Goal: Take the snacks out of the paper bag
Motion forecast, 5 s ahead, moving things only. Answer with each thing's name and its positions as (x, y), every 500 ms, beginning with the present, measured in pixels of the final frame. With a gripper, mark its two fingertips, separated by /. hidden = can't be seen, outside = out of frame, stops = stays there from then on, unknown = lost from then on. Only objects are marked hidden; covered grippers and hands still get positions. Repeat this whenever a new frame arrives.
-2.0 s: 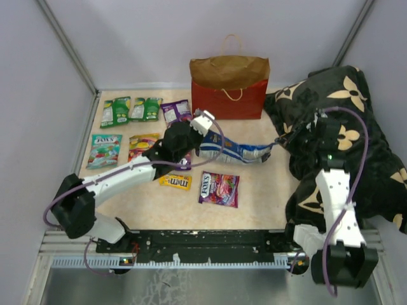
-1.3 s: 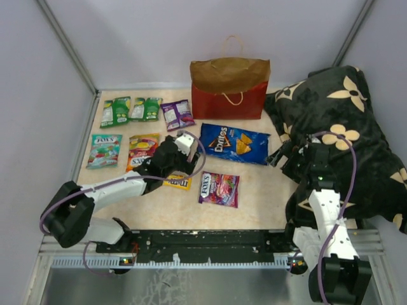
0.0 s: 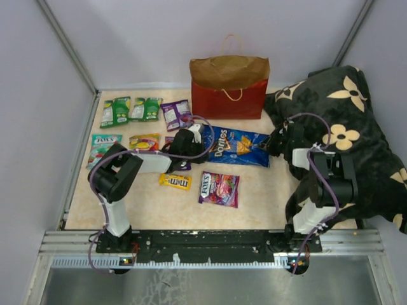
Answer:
purple Fox's candy bag: (219, 189) (219, 189) (219, 189) (218, 188) (215, 186) (203, 178) (218, 192) (223, 192) (229, 191) stops
robot's left gripper: (209, 156)/(209, 156) (193, 149)/(206, 154) (182, 181)/(193, 186) (182, 183)/(193, 187) (180, 177)/(191, 182) (162, 147)/(178, 153) (170, 154)/(185, 159) (183, 186)/(193, 189) (197, 200)/(204, 202) (208, 195)/(215, 197) (223, 199)/(228, 200)
robot's right gripper: (257, 146)/(258, 146) (237, 152)/(250, 152) (241, 186)/(248, 187) (235, 187)/(239, 188) (234, 183)/(234, 183) (197, 170)/(197, 170) (237, 191)/(237, 191) (251, 189)/(251, 189) (247, 189)/(247, 189) (247, 190)/(247, 190) (247, 186)/(247, 186)

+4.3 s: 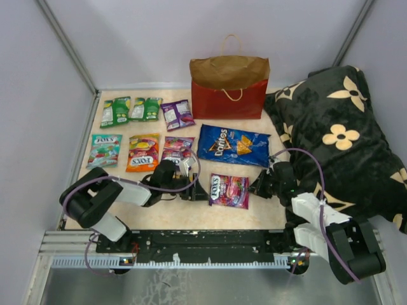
robot's left gripper: (204, 197)/(211, 199) (220, 199)/(226, 200) (227, 195)/(230, 195) (227, 189)/(230, 191) (223, 190)/(228, 192) (218, 186)/(224, 188) (217, 185)/(223, 188) (201, 177)/(212, 180) (185, 178)/(197, 180) (182, 181)/(195, 183) (185, 185)/(197, 188)
robot's right gripper: (247, 189)/(247, 189) (247, 187)/(247, 187) (246, 186)/(246, 186) (246, 186)/(246, 186) (247, 187)/(247, 187) (247, 185)/(247, 185) (244, 185)/(252, 187) (231, 174)/(248, 172) (209, 178)/(219, 174) (214, 180)/(217, 179) (215, 180)/(215, 180)

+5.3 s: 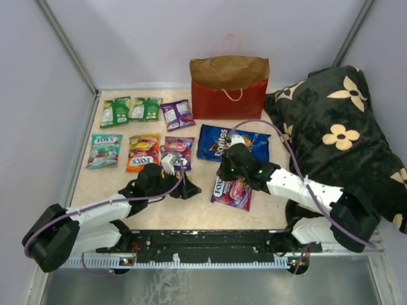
purple Fox's candy bag: (232, 192) (232, 192) (232, 192) (233, 191) (228, 189) (224, 189) (224, 188) (229, 191) (231, 193) (232, 193) (234, 191)
robot's left gripper: (190, 187)/(201, 190) (191, 188)/(202, 190) (189, 187)/(200, 189) (192, 187)/(202, 189) (206, 186)/(213, 187) (210, 184)/(215, 185) (212, 184)/(217, 185) (213, 185)/(217, 186) (212, 186)/(217, 187) (205, 185)/(213, 187) (189, 184)/(201, 187)
robot's right gripper: (217, 173)/(217, 173) (206, 182)/(220, 178) (219, 185)/(224, 183) (221, 185)/(221, 185) (216, 184)/(216, 183) (214, 183)/(214, 183) (214, 183)/(215, 182) (211, 182)/(222, 179) (214, 184)/(225, 182) (223, 189)/(230, 188) (223, 185)/(234, 182)

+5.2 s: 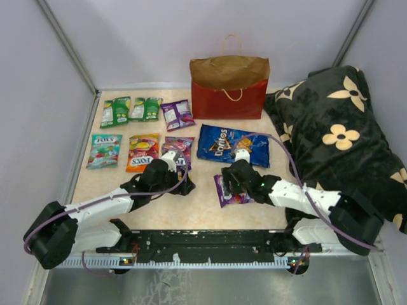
yellow M&M's packet: (176, 182) (176, 182) (175, 181) (173, 181) (167, 182) (161, 189) (155, 196) (153, 198) (152, 196) (151, 192) (149, 188)
robot's left gripper: (181, 182)/(195, 186) (168, 177)/(185, 180) (162, 179)/(182, 181) (161, 178)/(180, 176) (154, 193)/(173, 186) (141, 209)/(159, 195) (140, 202)/(159, 191) (143, 205)/(163, 195) (145, 206)/(160, 190) (142, 204)/(152, 185) (141, 201)/(149, 181)
robot's right gripper: (224, 185)/(239, 182) (227, 185)/(247, 180) (229, 185)/(250, 180) (231, 186)/(252, 180) (231, 188)/(252, 181) (230, 189)/(250, 183) (229, 190)/(250, 184) (230, 191)/(250, 184) (230, 191)/(251, 186) (228, 186)/(250, 181) (224, 189)/(245, 184)

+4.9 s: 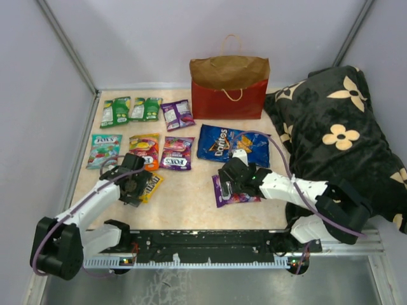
purple Fox's candy bag: (235, 189) (207, 192) (177, 196) (172, 198) (179, 196) (179, 196) (180, 195) (179, 191) (182, 189) (185, 189) (185, 189)
yellow M&M's packet: (149, 188) (149, 188) (147, 189) (143, 193) stops
robot's left gripper: (141, 200)/(150, 181) (142, 200)/(149, 180) (144, 203)/(150, 182) (143, 207)/(149, 186) (135, 194)/(147, 175) (139, 191)/(152, 175) (162, 190)/(168, 185) (164, 185)/(168, 183) (157, 183)/(163, 180) (148, 153)/(168, 149) (156, 134)/(175, 137)
robot's right gripper: (225, 188)/(247, 184) (198, 192)/(218, 186) (165, 191)/(187, 188) (162, 190)/(183, 190) (175, 187)/(196, 191) (177, 184)/(197, 191) (181, 179)/(199, 189) (181, 178)/(198, 189) (180, 177)/(198, 188) (185, 161)/(206, 167) (233, 140)/(254, 145)

